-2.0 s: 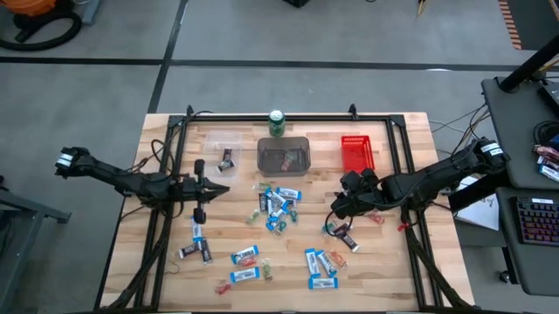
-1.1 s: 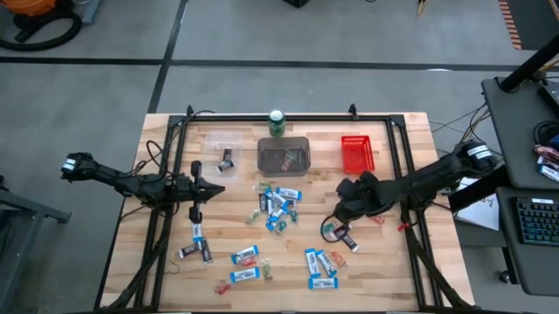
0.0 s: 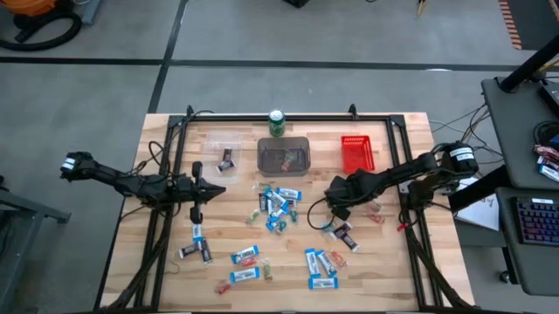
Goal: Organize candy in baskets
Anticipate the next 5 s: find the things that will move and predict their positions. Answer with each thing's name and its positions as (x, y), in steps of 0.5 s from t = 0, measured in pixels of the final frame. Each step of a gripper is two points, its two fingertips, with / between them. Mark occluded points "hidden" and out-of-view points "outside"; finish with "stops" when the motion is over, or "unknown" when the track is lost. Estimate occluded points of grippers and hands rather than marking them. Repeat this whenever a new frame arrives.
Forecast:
dark brown candy bar: hidden hidden hidden (257, 152) (239, 149) (228, 151) hidden (234, 168) stops
robot's left gripper: (226, 190)/(226, 190) (226, 190)/(226, 190) (226, 186)/(226, 186) (226, 186)/(226, 186) (224, 183)/(224, 183) (220, 178)/(220, 178) (219, 177)/(219, 177) (224, 184)/(224, 184) (234, 186)/(234, 186) (225, 214)/(225, 214) (209, 228)/(209, 228)
robot's right gripper: (345, 196)/(346, 195) (327, 191)/(327, 190) (281, 170)/(281, 169) (260, 152)/(261, 151) (238, 146)/(239, 145) (229, 149)/(230, 147) (226, 153)/(230, 147) (241, 172)/(243, 164) (278, 194)/(279, 187) (289, 201)/(290, 193) (289, 201)/(290, 193)

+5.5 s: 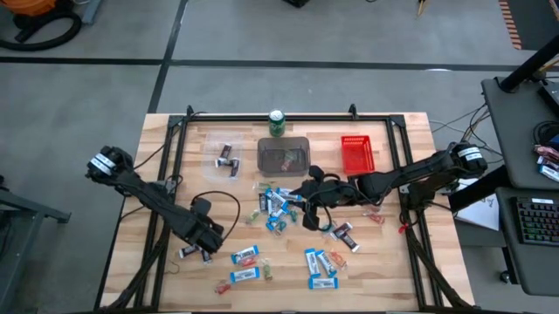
blue and white candy bar: hidden hidden hidden hidden hidden (265, 226) (273, 225) (275, 227) stops
robot's left gripper: (195, 221)/(198, 222) (192, 221)/(200, 225) (195, 224)/(200, 227) (207, 225)/(207, 226) (240, 231)/(240, 231) (266, 226)/(266, 226) (273, 227)/(273, 227) (277, 230)/(277, 230) stops
robot's right gripper: (289, 202)/(290, 195) (289, 202)/(290, 194) (289, 205)/(290, 197) (290, 206)/(291, 198) (292, 208)/(292, 200) (291, 218)/(290, 210) (288, 223)/(285, 208) (278, 232)/(274, 217) (277, 232)/(273, 218) (276, 230)/(274, 221) (275, 226)/(275, 226)

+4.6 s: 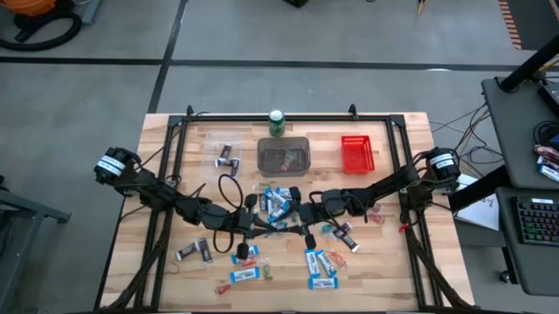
blue and white candy bar: (277, 229) (277, 229) (278, 226) (279, 219) hidden hidden hidden hidden hidden hidden (351, 160)
robot's left gripper: (277, 231)/(277, 231) (276, 231)/(276, 231) (276, 228)/(275, 234) (265, 223)/(265, 230) (234, 221)/(235, 227) (210, 241)/(211, 247) (215, 245)/(216, 251) stops
robot's right gripper: (276, 229)/(274, 222) (275, 226)/(275, 226) (277, 226)/(277, 226) (287, 209)/(287, 209) (321, 175)/(321, 175) (340, 161)/(340, 161) (349, 149)/(349, 149) (355, 143)/(355, 143) (355, 143)/(355, 143) (351, 143)/(351, 142) (346, 142)/(351, 138)

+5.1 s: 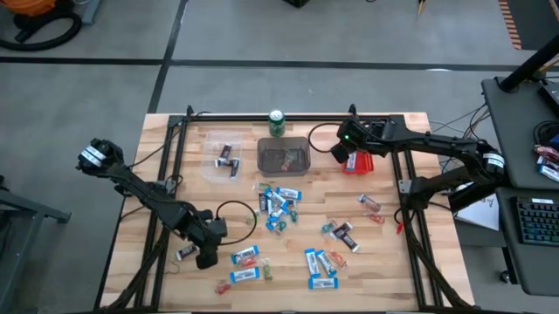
green candy in clear wrapper: (253, 216) (253, 216) (253, 216) (253, 216) (253, 216) (255, 217) (261, 218) (267, 220) (271, 220) (270, 218) (272, 189)
robot's left gripper: (216, 243)/(217, 249) (224, 240)/(225, 246) (238, 226)/(239, 232) (249, 217)/(253, 225) (249, 217)/(253, 223) (250, 220)/(251, 221) (259, 225)/(259, 225) (264, 222)/(264, 222) (270, 223)/(270, 223) (270, 222)/(270, 223) (264, 206)/(265, 211)
robot's right gripper: (345, 140)/(349, 137) (332, 158)/(335, 154) (328, 192)/(330, 188) (327, 199)/(330, 192) (328, 199)/(331, 191) (316, 200)/(318, 192) (282, 218)/(280, 209) (275, 226)/(272, 217) (272, 219)/(270, 211) (271, 215)/(271, 215) (272, 192)/(272, 191)

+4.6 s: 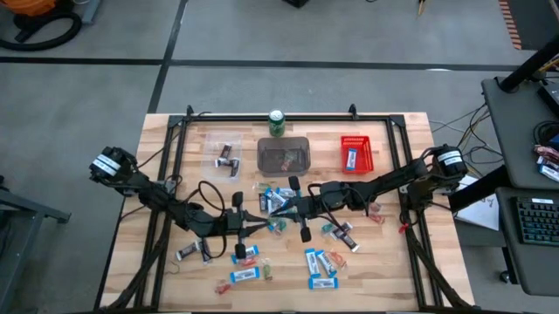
green candy in clear wrapper: (270, 217) (273, 182) hidden hidden hidden (292, 163) (292, 163) (292, 164) stops
robot's left gripper: (270, 221)/(270, 223) (262, 202)/(264, 208) (256, 197)/(258, 202) (255, 198)/(256, 203) (241, 221)/(242, 225) (214, 236)/(217, 238) (205, 251)/(209, 253) (205, 250)/(209, 252) (215, 249)/(215, 249) (224, 245)/(224, 245) (211, 243)/(220, 249)
robot's right gripper: (271, 213)/(271, 213) (273, 182)/(273, 182) (300, 151)/(300, 151) (299, 153)/(300, 151) (295, 156)/(299, 148) (292, 161)/(296, 152) (291, 163)/(295, 154) (290, 166)/(294, 157) stops

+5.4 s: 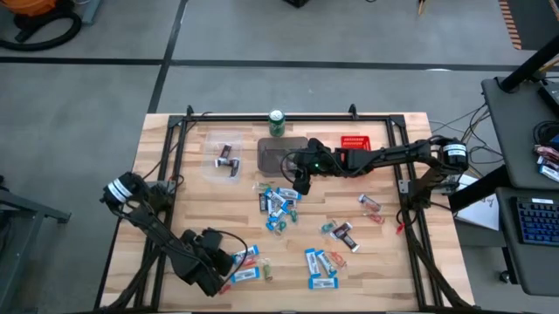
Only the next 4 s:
robot's left gripper: (209, 243)/(218, 249) (213, 244)/(216, 246) (224, 238)/(224, 238) (221, 203)/(221, 203) (219, 157)/(219, 157) (225, 148)/(225, 148) (225, 149)/(227, 152) (228, 150)/(230, 153) (234, 150)/(237, 154)
robot's right gripper: (289, 170)/(293, 161) (289, 171)/(292, 162) (287, 186)/(289, 176) (291, 194)/(292, 183) (297, 203)/(297, 192) (299, 205)/(299, 194) (299, 206)/(300, 195) (313, 221)/(317, 211) (331, 231)/(334, 221)

